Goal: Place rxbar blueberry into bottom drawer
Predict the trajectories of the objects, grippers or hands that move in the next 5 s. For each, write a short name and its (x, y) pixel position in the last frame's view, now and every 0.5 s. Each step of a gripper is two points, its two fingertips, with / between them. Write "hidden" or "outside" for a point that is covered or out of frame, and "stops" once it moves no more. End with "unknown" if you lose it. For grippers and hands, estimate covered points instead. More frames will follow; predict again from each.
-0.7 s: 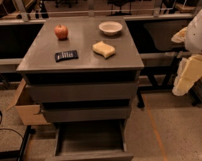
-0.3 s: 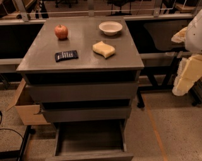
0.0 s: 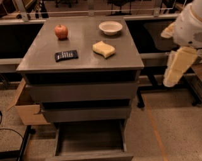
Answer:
robot gripper: (168, 85)/(162, 35) (148, 71)/(142, 28) (136, 64)/(130, 25) (128, 60)/(121, 24) (119, 57)/(113, 23) (108, 56)/(102, 24) (97, 56)/(91, 25) (87, 56)/(81, 27) (79, 58)/(72, 29) (72, 59)/(65, 32) (70, 60)/(65, 33)

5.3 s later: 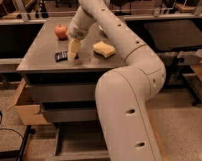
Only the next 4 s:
dark blue snack bar: (67, 56) (67, 56) (67, 56) (67, 55) (67, 53) (68, 49) (71, 45) hidden hidden
robot gripper: (70, 60)/(66, 34) (70, 62)/(66, 36) (69, 64)/(66, 41) (68, 62)/(65, 49) (66, 56)/(64, 51) (68, 52)/(66, 48) (73, 48)/(70, 45) (77, 52)/(74, 50) (83, 53)/(80, 51)

